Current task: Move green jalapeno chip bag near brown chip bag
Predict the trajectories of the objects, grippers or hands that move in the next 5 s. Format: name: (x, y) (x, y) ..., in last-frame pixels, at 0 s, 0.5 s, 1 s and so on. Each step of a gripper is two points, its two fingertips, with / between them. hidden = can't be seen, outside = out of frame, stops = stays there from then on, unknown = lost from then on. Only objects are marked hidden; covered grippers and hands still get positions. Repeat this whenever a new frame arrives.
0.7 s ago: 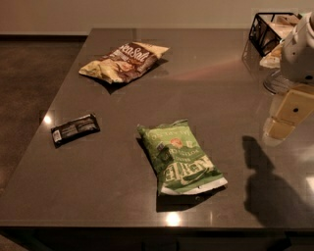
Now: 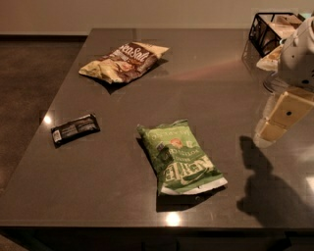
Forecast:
green jalapeno chip bag: (180, 159) (180, 159) (180, 159) (180, 159) (180, 159) (180, 153) (182, 143) (184, 130) (185, 104) (182, 78) (170, 61)
robot gripper: (260, 145)/(258, 129) (233, 153)/(232, 138) (205, 162)/(206, 147) (182, 169)/(185, 153) (169, 172)/(175, 154) (170, 166)/(177, 152) (182, 154)/(185, 146) (190, 137)/(191, 131) (191, 108)/(192, 103) (188, 79)/(190, 75) (177, 63)/(179, 59)

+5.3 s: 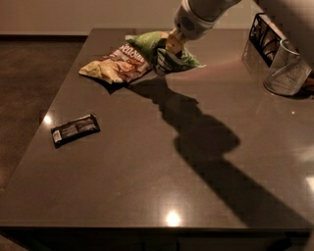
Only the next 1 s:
green jalapeno chip bag: (163, 53) (161, 55) (159, 61)
robot gripper: (170, 55)/(172, 51) (166, 56)/(168, 52) (162, 59)/(164, 55)

